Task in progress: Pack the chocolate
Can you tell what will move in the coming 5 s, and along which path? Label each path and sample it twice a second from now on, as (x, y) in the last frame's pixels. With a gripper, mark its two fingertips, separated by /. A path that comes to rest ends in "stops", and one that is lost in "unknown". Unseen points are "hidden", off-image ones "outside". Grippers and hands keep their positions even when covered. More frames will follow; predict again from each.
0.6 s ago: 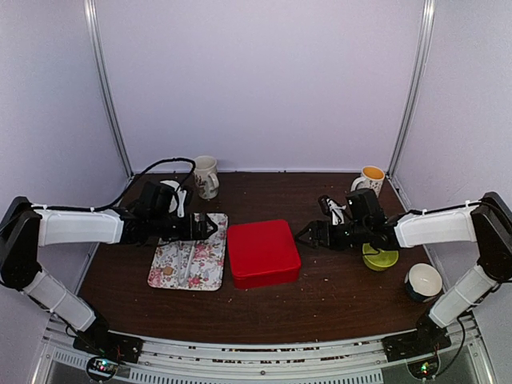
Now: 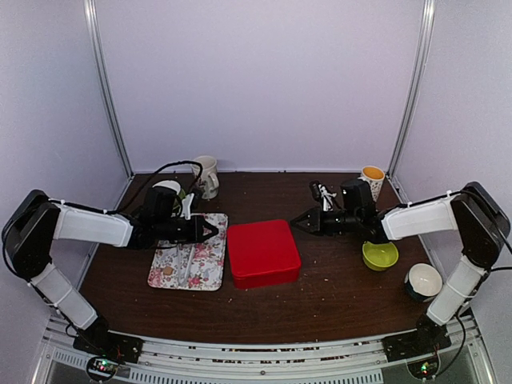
robot's left gripper: (217, 231)/(217, 231) (226, 225)/(226, 225) (232, 229)/(233, 229) (232, 234)/(232, 234) (236, 250)/(236, 250) (241, 266)/(242, 266) (234, 280)/(234, 280) (224, 231)/(225, 231) (223, 226)/(223, 226) (252, 207)/(253, 207) (255, 222)/(256, 222)
robot's right gripper: (292, 223)/(293, 224) (279, 214)/(279, 214) (279, 218)/(279, 218) (284, 231)/(284, 231) (287, 243)/(287, 243) (285, 256)/(285, 256) (281, 263)/(281, 263) (259, 258)/(259, 258) (261, 266)/(261, 266) (267, 265)/(267, 265) (262, 261)/(262, 261)

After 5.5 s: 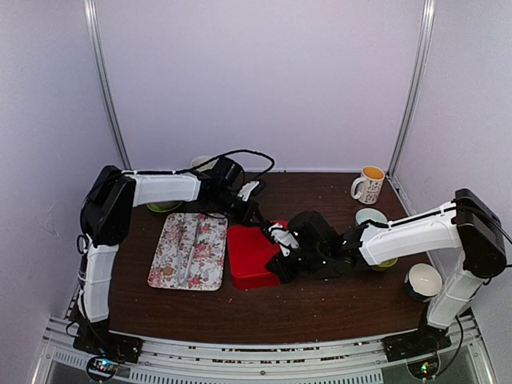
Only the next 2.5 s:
robot's left gripper: (262, 224)/(263, 224) (242, 199)/(244, 200) (172, 184)/(200, 191) (90, 200)/(122, 196) (87, 213)/(116, 212) (94, 210)/(122, 210)
robot's right gripper: (267, 267)/(267, 267) (298, 224)/(298, 224) (346, 196)/(379, 190) (379, 195)/(410, 195) (388, 208)/(417, 211) (391, 202)/(419, 207)

